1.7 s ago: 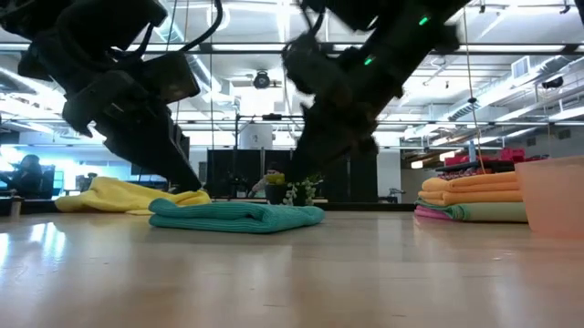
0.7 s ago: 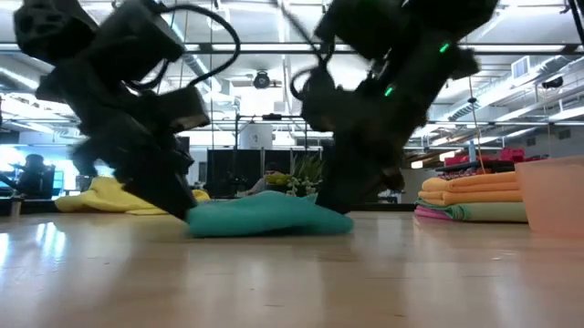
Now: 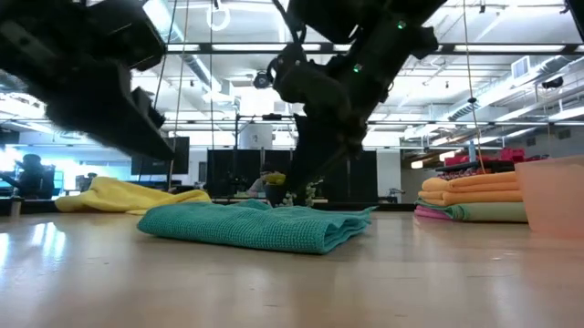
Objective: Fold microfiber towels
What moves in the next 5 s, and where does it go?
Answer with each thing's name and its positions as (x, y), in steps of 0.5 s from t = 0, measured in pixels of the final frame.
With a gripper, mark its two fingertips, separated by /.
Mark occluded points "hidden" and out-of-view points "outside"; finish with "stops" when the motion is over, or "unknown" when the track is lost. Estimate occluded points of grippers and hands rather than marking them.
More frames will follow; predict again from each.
teal towel: (257, 226) (266, 221) (261, 225) (255, 229) (255, 229) (261, 226) (261, 224) (265, 224) (291, 188) (361, 121) (441, 106)
robot's left gripper: (171, 158)/(170, 157) (175, 225)/(175, 225) (196, 171)/(196, 170) (125, 105)/(117, 101) (151, 196)/(69, 207) (188, 231)/(131, 248) (179, 242)/(126, 256) (178, 268)/(138, 285) (186, 228)/(183, 228) (343, 64)/(343, 63) (421, 73)/(421, 73)
robot's right gripper: (291, 190)/(291, 190) (312, 228)/(312, 228) (296, 182)/(296, 182) (334, 173)/(326, 172) (371, 178)/(329, 168) (374, 202)/(331, 193) (364, 241)/(336, 230) (362, 249)/(352, 244) (370, 217)/(369, 217) (422, 90)/(421, 90) (471, 83)/(471, 82)

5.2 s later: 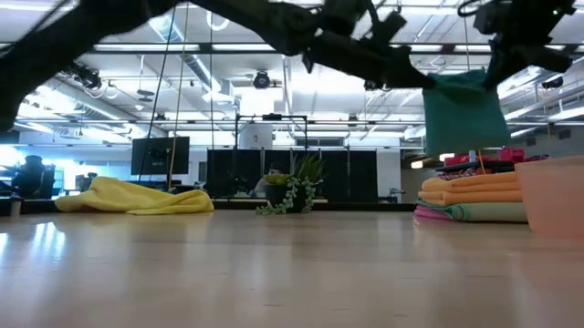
teal towel: (465, 113) (465, 134) (467, 150) (474, 155) (480, 160) (485, 161) (485, 166) (484, 170) (484, 170) stops
robot's left gripper: (434, 82)/(435, 82) (442, 117)/(442, 117) (432, 119)/(433, 119) (448, 138)/(448, 138) (449, 161)/(449, 161) (444, 166)/(444, 167) (445, 170)/(446, 170) (421, 154)/(424, 149) (448, 127)/(449, 122) (451, 166)/(452, 165) (359, 125)/(357, 121)
robot's right gripper: (486, 87)/(486, 87) (506, 146)/(506, 146) (491, 121)/(491, 120) (506, 139)/(506, 139) (523, 152)/(522, 152) (522, 137)/(511, 137) (492, 122)/(492, 124) (501, 161)/(501, 161) (495, 156)/(495, 156) (484, 179)/(484, 179) (445, 122)/(446, 122)

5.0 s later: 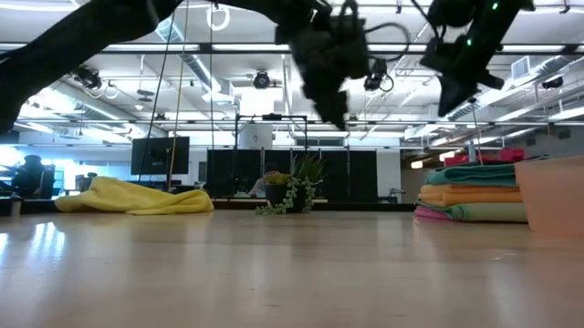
yellow towel: (133, 199) (133, 199) (133, 199) (133, 199) (134, 199) (156, 178) (173, 157) (139, 182) (129, 188) (142, 176) (224, 111)
robot's left gripper: (346, 126)/(345, 123) (251, 92)/(250, 91) (179, 145)/(179, 143) (145, 200)/(150, 201) (137, 221)/(140, 224) (179, 159)/(179, 159) (169, 59)/(168, 57) (125, 93)/(125, 92) (126, 93)/(125, 91) (130, 96)/(129, 94) outside
robot's right gripper: (441, 118)/(442, 118) (408, 89)/(411, 92) (344, 89)/(347, 92) (318, 113)/(322, 117) (320, 99)/(323, 104) (346, 89)/(347, 94) (338, 105)/(338, 106) (299, 190)/(304, 191) (294, 211)/(298, 212) (295, 203)/(295, 203) (328, 22)/(328, 22)

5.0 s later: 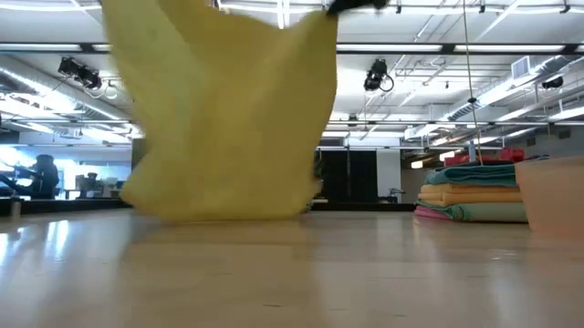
yellow towel: (224, 111) (236, 124) (237, 149) (222, 201) (211, 225) (210, 226) (209, 227) (206, 232) (204, 238) (201, 244) (201, 244)
robot's left gripper: outside (138, 21)/(138, 19) (149, 33)/(149, 33) (28, 189)/(24, 185) outside (132, 153)/(131, 151) (123, 235)/(123, 235) (158, 172)/(158, 173) (119, 215)/(119, 215) (138, 218)/(138, 219) (106, 176)/(105, 176)
robot's right gripper: (328, 22)/(328, 22) (331, 44)/(331, 44) (346, 59)/(346, 59) (398, 183)/(397, 184) (367, 50)/(369, 67) (317, 162)/(323, 167) (328, 233)/(328, 233) (313, 131)/(313, 132) (321, 217)/(321, 217) (330, 211)/(330, 211) (254, 141)/(254, 142)

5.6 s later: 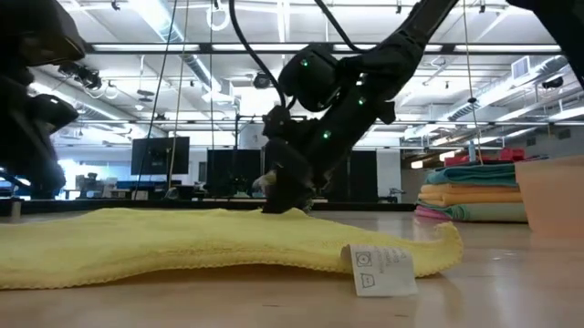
yellow towel: (201, 244) (214, 255) (219, 259) (219, 259) (219, 259) (224, 262) (208, 241) (192, 219) (182, 209) (183, 216) (185, 220)
robot's left gripper: (61, 185)/(60, 185) outside outside outside outside outside outside (38, 63)/(38, 62) (82, 179)/(82, 179) (88, 186)/(88, 186) (116, 148)/(107, 149)
robot's right gripper: (268, 222)/(268, 222) (278, 165)/(278, 165) (298, 106)/(299, 109) (465, 136)/(402, 135) outside/(431, 272) (493, 310)/(470, 298) outside (322, 78)/(322, 78) (310, 164)/(310, 164) (328, 185)/(328, 185) (311, 136)/(323, 145)

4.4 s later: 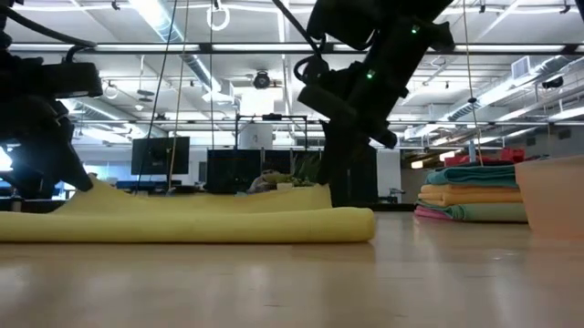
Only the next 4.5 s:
yellow towel: (182, 215) (184, 220) (186, 224) (199, 225) (199, 225) (199, 226) (199, 228) (197, 228) (196, 229) (192, 229)
robot's left gripper: (88, 186)/(88, 186) (107, 148)/(100, 151) (102, 196)/(101, 196) (50, 191)/(48, 190) (118, 205)/(117, 205) (37, 218)/(36, 218) (112, 176)/(110, 176) (92, 229)/(90, 229) (88, 200)/(86, 200) (27, 201)/(12, 203)
robot's right gripper: (322, 182)/(322, 182) (317, 154)/(327, 158) (311, 204)/(313, 205) (327, 198)/(327, 198) (273, 151)/(273, 151) (310, 220)/(311, 220) (296, 130)/(297, 130) (289, 196)/(289, 196) (310, 221)/(310, 221) (303, 250)/(304, 250)

